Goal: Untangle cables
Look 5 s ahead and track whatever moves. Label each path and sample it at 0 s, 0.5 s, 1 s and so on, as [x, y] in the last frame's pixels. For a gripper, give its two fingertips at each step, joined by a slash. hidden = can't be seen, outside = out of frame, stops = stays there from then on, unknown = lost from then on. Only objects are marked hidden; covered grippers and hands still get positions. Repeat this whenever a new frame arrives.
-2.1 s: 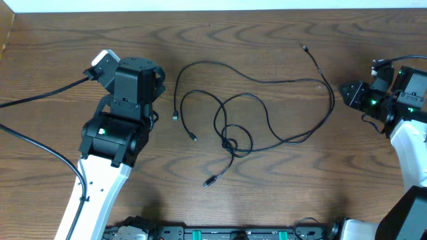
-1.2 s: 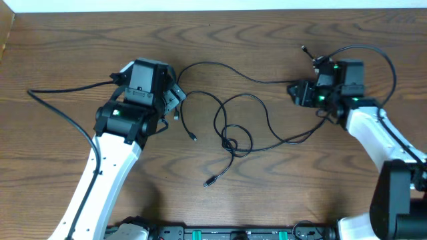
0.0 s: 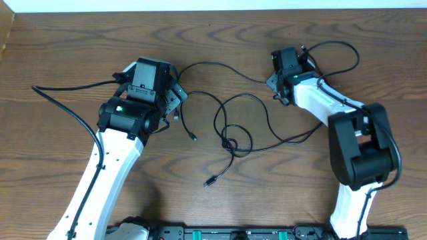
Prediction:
long black USB cable: [257, 110] [258, 109] [253, 104] [250, 107] [250, 107] [250, 107] [250, 107] [250, 107] [245, 106] stops
thin black cable with small plugs: [259, 119] [259, 119] [254, 111] [252, 111] [252, 111] [252, 111] [252, 111] [252, 111] [246, 109] stops
robot's right gripper: [277, 78]/[289, 89] [277, 74]/[284, 80] [274, 75]/[274, 75] [271, 61]/[271, 61] [257, 84]/[270, 87] [258, 83]/[271, 88] [259, 76]/[271, 82] [257, 73]/[267, 78] [255, 76]/[255, 76] [287, 26]/[287, 26] [277, 59]/[306, 64]

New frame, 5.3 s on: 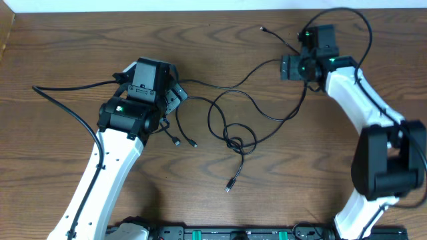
long black USB cable: [242, 107] [238, 109] [241, 106] [270, 80] [288, 62] [276, 69] [283, 66] [274, 65] [277, 65] stops
thin black cable with small plugs: [244, 109] [240, 111] [243, 110] [271, 101] [294, 98] [294, 109] [291, 97] [282, 107] [282, 108] [280, 110] [278, 113]
robot's left gripper: [147, 111]/[173, 89] [147, 111]/[173, 89] [147, 111]/[173, 89] [147, 111]/[173, 89] [147, 111]/[173, 89] [150, 110]/[176, 87] [153, 111]/[180, 89] [216, 123]/[249, 116] [251, 126]/[285, 128] [262, 125]/[280, 125] [264, 120]/[270, 120]
robot's right gripper: [283, 67]/[309, 67] [281, 80]/[298, 78] [289, 83]/[289, 83] [312, 30]/[312, 30] [330, 28]/[330, 28] [329, 20]/[329, 20] [277, 19]/[277, 19] [310, 9]/[310, 9] [318, 11]/[318, 11] [318, 14]/[318, 14] [317, 19]/[317, 19]

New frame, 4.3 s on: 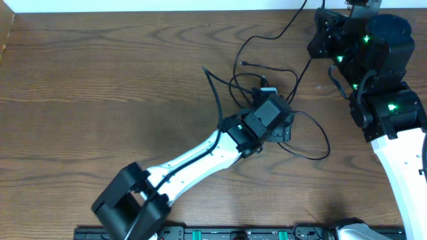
long black USB cable: [279, 65] [279, 65] [280, 65] [280, 66] [281, 66] [281, 66] [281, 66] [281, 66] [281, 67] [281, 70] [284, 82]
thin black cable with small plugs: [282, 109] [279, 112] [276, 115] [276, 115] [276, 115] [276, 115] [276, 115] [276, 115] [276, 115] [271, 115] [247, 118]
robot's left gripper: [260, 123]/[287, 123] [259, 121]/[275, 121] [265, 120]/[267, 120] [255, 120]/[273, 119] [266, 123]/[284, 124] [269, 115]/[285, 116] [271, 117]/[283, 118] [272, 112]/[283, 113] [273, 115]/[279, 116] [256, 121]/[257, 121] [195, 89]/[197, 89]
robot's right gripper: [318, 14]/[318, 14] [317, 18]/[317, 18] [316, 22]/[316, 22] [317, 24]/[317, 24] [317, 26]/[317, 26] [317, 27]/[317, 27] [317, 27]/[317, 27] [317, 28]/[317, 28] [317, 28]/[317, 28] [318, 33]/[318, 33] [377, 65]/[377, 65]

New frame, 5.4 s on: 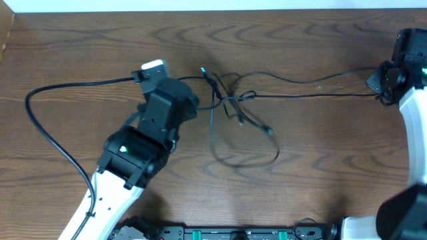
long black USB cable: [287, 90] [276, 95] [277, 109] [292, 110] [294, 110] [294, 110] [301, 106] [317, 104] [312, 105] [304, 100] [298, 102]
thin black cable with small plugs: [230, 120] [155, 114] [138, 119] [173, 105] [195, 119] [195, 117] [196, 111] [218, 123] [223, 120] [217, 117] [206, 123]
robot's left gripper: [169, 90]/[170, 89] [104, 99]/[105, 98] [141, 94]/[142, 94] [180, 78]/[181, 77] [191, 82]/[191, 81] [191, 82]/[191, 81] [181, 97]/[182, 97] [145, 102]/[146, 101] [184, 110]/[200, 106] [199, 118]/[223, 119] [186, 110]/[214, 104]
robot's right gripper: [388, 86]/[388, 86] [386, 103]/[386, 103] [341, 75]/[352, 84] [267, 92]/[278, 86] [220, 112]/[227, 101] [203, 130]/[206, 124] [246, 126]/[246, 126] [296, 105]/[296, 105] [264, 99]/[264, 99] [260, 92]/[260, 92] [263, 109]/[263, 109]

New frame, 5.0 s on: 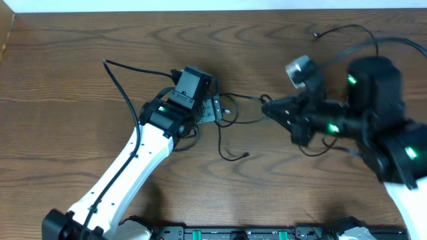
long black USB cable: [298, 102] [310, 101] [319, 110] [304, 110] [294, 110] [305, 117] [310, 120] stops
thin black cable with small plugs: [206, 123] [191, 121] [180, 114] [146, 96] [127, 84] [160, 114] [177, 129] [177, 129] [176, 129] [176, 130] [180, 129]
robot's left gripper: [185, 110]/[213, 103] [178, 114]/[204, 107] [168, 110]/[193, 101] [135, 102]/[163, 87] [112, 108]/[144, 92] [144, 109]/[175, 103] [174, 120]/[201, 122] [176, 122]/[203, 124] [175, 123]/[202, 124] [174, 128]/[201, 131] [187, 109]/[212, 113]
robot's right gripper: [265, 110]/[265, 110] [353, 99]/[353, 99] [410, 109]/[410, 109] [369, 102]/[369, 102] [323, 103]/[328, 105] [291, 90]/[308, 88] [260, 122]/[265, 103] [229, 145]/[225, 120] [213, 138]/[213, 138] [208, 100]/[208, 100] [224, 109]/[224, 109]

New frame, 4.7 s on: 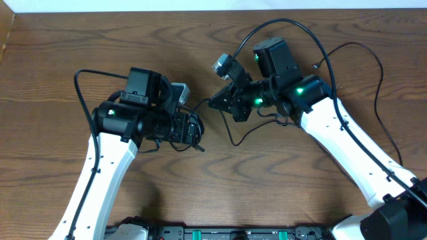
long black USB cable: [308, 119] [309, 116] [311, 114] [311, 112] [305, 109] stops
thin black cable with small plugs: [175, 130] [184, 129] [193, 127] [207, 119] [183, 113] [178, 115] [178, 115] [180, 116] [181, 116] stops
robot's left gripper: [175, 128]/[202, 131] [193, 104]/[218, 108] [206, 125]/[226, 138] [216, 103]/[231, 122] [160, 99]/[189, 83] [162, 114]/[182, 88] [160, 108]/[189, 94] [170, 107]/[199, 98] [172, 107]/[201, 99] [169, 105]/[199, 98] [172, 113]/[199, 97]
robot's right gripper: [212, 103]/[212, 103] [230, 110]/[230, 110] [238, 92]/[238, 92] [256, 104]/[256, 104] [258, 115]/[260, 114] [228, 101]/[231, 95] [217, 96]/[218, 90] [203, 98]/[205, 93] [201, 97]/[201, 97] [223, 93]/[223, 93] [240, 90]/[242, 89]

